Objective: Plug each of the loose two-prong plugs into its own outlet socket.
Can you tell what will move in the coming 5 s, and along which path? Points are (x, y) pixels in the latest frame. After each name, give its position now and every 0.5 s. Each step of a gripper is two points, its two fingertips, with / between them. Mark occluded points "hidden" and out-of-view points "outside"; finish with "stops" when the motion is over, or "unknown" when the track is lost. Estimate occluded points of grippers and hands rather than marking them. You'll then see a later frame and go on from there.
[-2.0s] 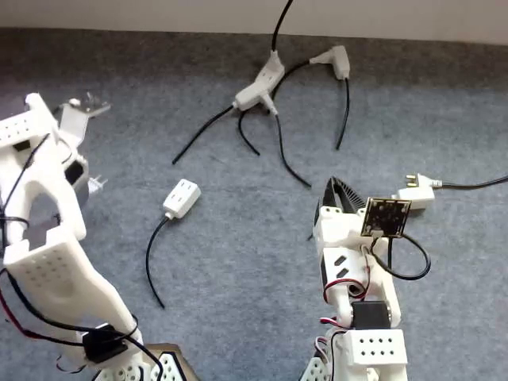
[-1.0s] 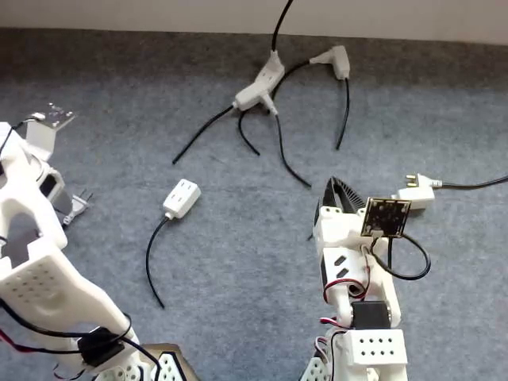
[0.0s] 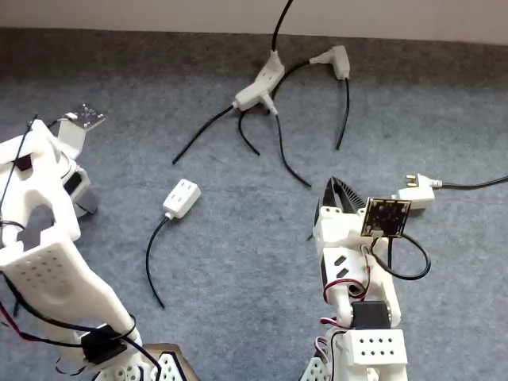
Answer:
white two-prong plug: hidden (76, 207) (76, 207) (76, 207) hidden hidden (80, 212) (84, 225) (84, 225) (84, 225) hidden
left gripper: (70, 193)/(94, 213) (60, 198)/(81, 223) (60, 198)/(80, 224) (58, 196)/(74, 215) (60, 196)/(77, 216) (63, 198)/(82, 219) (67, 201)/(83, 220) (66, 204)/(82, 222) (65, 206)/(81, 227) (64, 207)/(81, 228) (67, 209)/(85, 230)

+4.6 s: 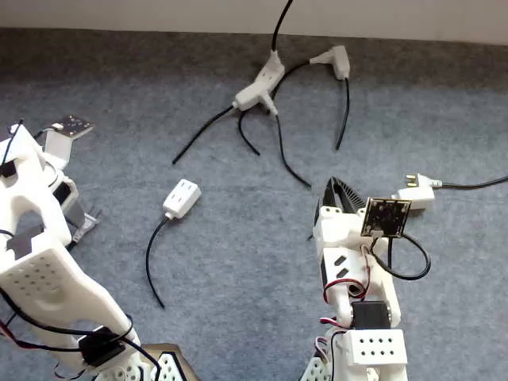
white two-prong plug: (84, 225) hidden hidden hidden hidden hidden hidden hidden hidden hidden (214, 199)
left gripper: (64, 207)/(81, 228) (67, 209)/(86, 231) (70, 212)/(91, 234) (72, 213)/(95, 236) (72, 210)/(94, 231) (71, 209)/(93, 229) (68, 211)/(90, 231) (74, 199)/(83, 210) (106, 185)/(116, 192) (167, 197)/(180, 201) (208, 198)/(224, 200)
right gripper: (330, 178)/(334, 177) (330, 178)/(334, 177) (330, 178)/(334, 177) (330, 178)/(334, 177) (330, 178)/(334, 177) (330, 178)/(334, 177) (330, 178)/(334, 177) (330, 178)/(334, 177) (330, 178)/(334, 177) (327, 178)/(331, 177) (315, 180)/(319, 179)

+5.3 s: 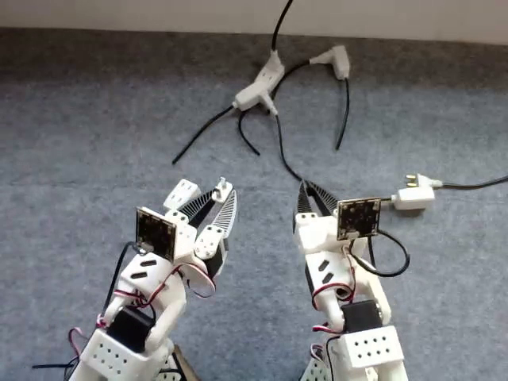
white two-prong plug: (222, 191) (240, 196) (241, 198) (251, 205) (260, 212) hidden (255, 200) hidden hidden hidden hidden
left gripper: (216, 190)/(234, 190) (233, 194)/(252, 195) (234, 195)/(254, 198) (244, 201)/(261, 206) (253, 206)/(268, 215) (264, 210)/(275, 220) (247, 198)/(265, 202) (249, 200)/(264, 207) (252, 203)/(267, 210) (254, 210)/(268, 218) (256, 212)/(269, 220)
right gripper: (302, 181)/(306, 180) (282, 157)/(287, 156) (227, 181)/(232, 179) (228, 181)/(233, 180) (229, 182)/(233, 180) (263, 161)/(267, 160) (280, 144)/(284, 144) (241, 160)/(245, 158) (245, 162)/(249, 160) (247, 169)/(252, 167) (249, 171)/(253, 168)

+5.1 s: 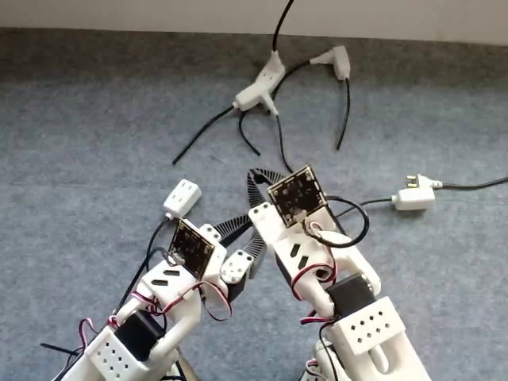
white two-prong plug: hidden (264, 225) (261, 214) (258, 202) (250, 188) (182, 165) hidden (186, 170) (185, 174) stops
left gripper: (256, 213)/(269, 220) (263, 217)/(275, 224) (258, 207)/(271, 213) (254, 197)/(267, 202) (243, 185)/(257, 191) (175, 161)/(190, 161) (167, 164)/(180, 165) (175, 168)/(187, 166) (178, 173)/(190, 167) stops
right gripper: (249, 171)/(253, 168) (275, 167)/(279, 166) (275, 162)/(280, 159) (275, 156)/(281, 151) (290, 146)/(296, 143) (322, 176)/(327, 174) (321, 211)/(326, 209) (319, 217)/(324, 215) (313, 218)/(318, 216) (309, 219)/(314, 217) (309, 219)/(314, 217)

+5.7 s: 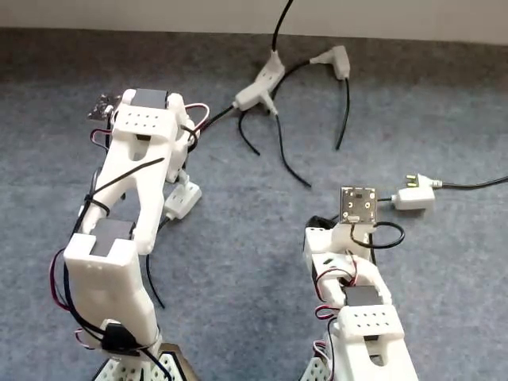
white two-prong plug: (183, 177) (186, 178) (189, 183) (193, 190) (189, 198) (187, 192) (189, 191) (195, 196) (201, 200) stops
white outlet socket: (183, 200) (183, 202) (185, 205) (187, 209) (181, 214) (178, 203) (179, 199) (183, 202) (188, 206) stops
left gripper: (175, 175)/(187, 169) (179, 177)/(190, 170) (182, 184)/(193, 176) (186, 192)/(197, 184) (179, 195)/(195, 193) (174, 189)/(194, 187) (171, 182)/(193, 183) (169, 175)/(190, 183) (167, 168)/(188, 183) (171, 175)/(186, 198) (179, 190)/(186, 218)

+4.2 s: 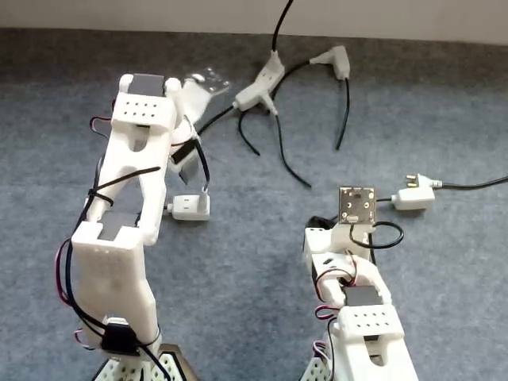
white two-prong plug: (203, 202) (203, 202) (203, 202) (203, 202) (203, 202) (203, 202) (208, 186) (218, 93) (228, 63) (239, 99) (245, 117)
white outlet socket: (190, 207) (190, 207) (190, 207) (190, 207) (190, 207) (190, 207) (195, 193) (204, 111) (216, 81) (227, 108) (233, 121)
left gripper: (166, 165)/(187, 183) (174, 182)/(185, 207) (183, 193)/(188, 221) (183, 195)/(186, 226) (180, 196)/(181, 227) (181, 198)/(182, 227) (187, 185)/(189, 210) (195, 105)/(208, 121) (206, 71)/(228, 87) (211, 71)/(242, 94) (208, 52)/(247, 79)

